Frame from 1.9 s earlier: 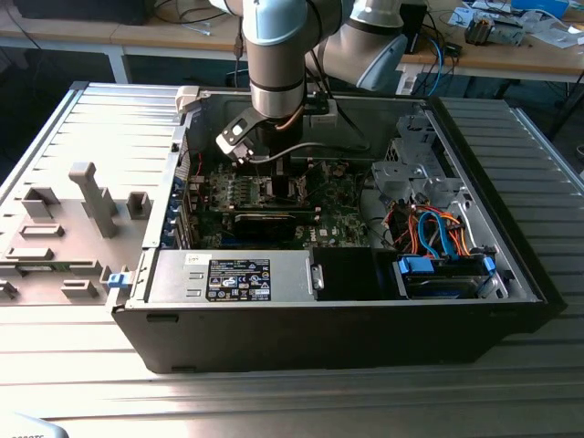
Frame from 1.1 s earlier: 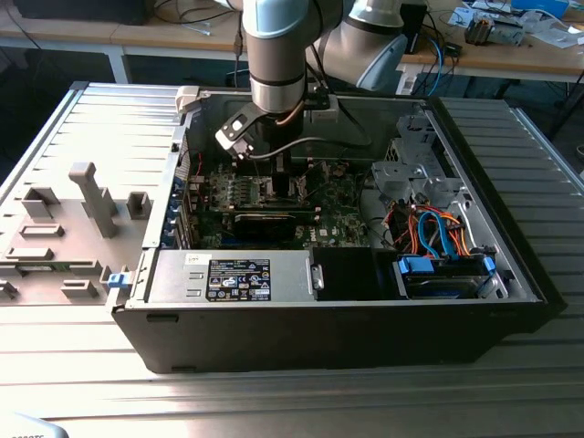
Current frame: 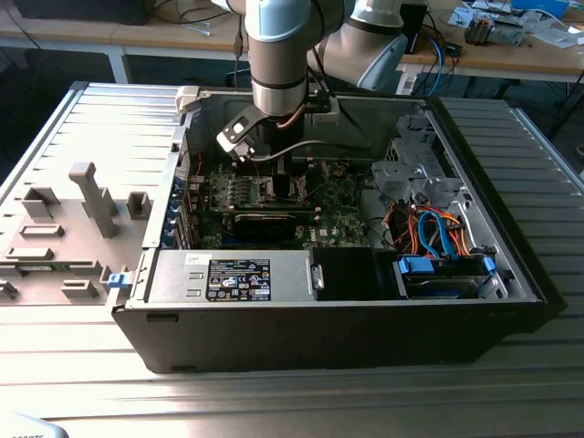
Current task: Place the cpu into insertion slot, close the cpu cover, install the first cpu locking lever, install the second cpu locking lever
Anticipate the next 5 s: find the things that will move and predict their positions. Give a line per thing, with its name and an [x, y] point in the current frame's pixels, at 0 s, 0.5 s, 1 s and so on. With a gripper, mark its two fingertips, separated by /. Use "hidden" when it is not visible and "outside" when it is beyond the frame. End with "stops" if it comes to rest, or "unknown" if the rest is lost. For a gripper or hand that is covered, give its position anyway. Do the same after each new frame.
gripper: [281, 199]/[281, 179] [281, 199]/[281, 179] [281, 201]/[281, 181] [281, 201]/[281, 181] [282, 197]/[281, 177] [282, 195]/[282, 178] [282, 190]/[282, 185] [283, 184]/[283, 184] [283, 182]/[283, 181] stops

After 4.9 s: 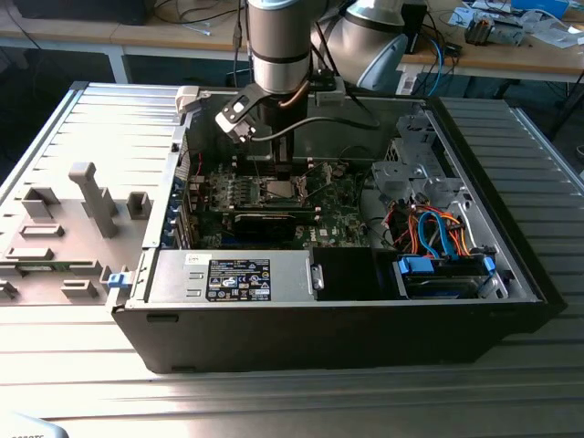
gripper: [283, 178]/[283, 178] [283, 174]/[283, 174] [284, 170]/[284, 170] [284, 165]/[284, 165] [284, 162]/[284, 161] [284, 162]/[284, 161] [287, 162]/[287, 161] [290, 162]/[290, 161] [293, 162]/[293, 162] [296, 162]/[296, 162] [301, 161]/[301, 160]

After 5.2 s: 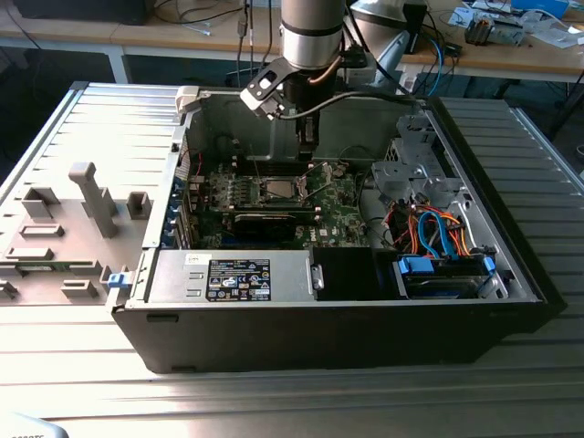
metal CPU cover frame: [316, 180] [316, 180] [316, 180] [316, 180] [316, 180] [316, 180] [315, 180] [314, 179] [309, 178] [304, 176] [298, 176]
gripper: [304, 160]/[304, 160] [314, 160]/[314, 160] [316, 161]/[316, 161] [327, 162]/[327, 162] [336, 165]/[336, 165] [339, 168]/[339, 168] [339, 172]/[339, 172] [337, 174]/[337, 174] [325, 173]/[325, 173] [314, 171]/[314, 171] [305, 171]/[305, 171]

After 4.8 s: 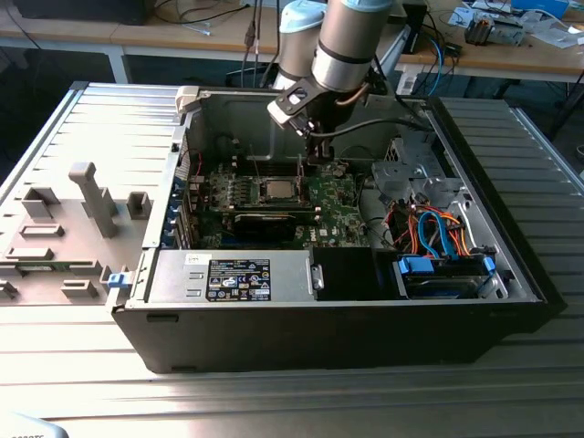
metal CPU cover frame: [300, 175] [296, 178] [292, 180] [287, 183] [283, 186] stops
gripper: [308, 171]/[308, 171] [300, 172]/[300, 171] [291, 174]/[291, 173] [283, 177]/[283, 177] [282, 180]/[282, 180] [274, 181]/[274, 181] [268, 184]/[267, 183] [266, 187]/[266, 187] stops

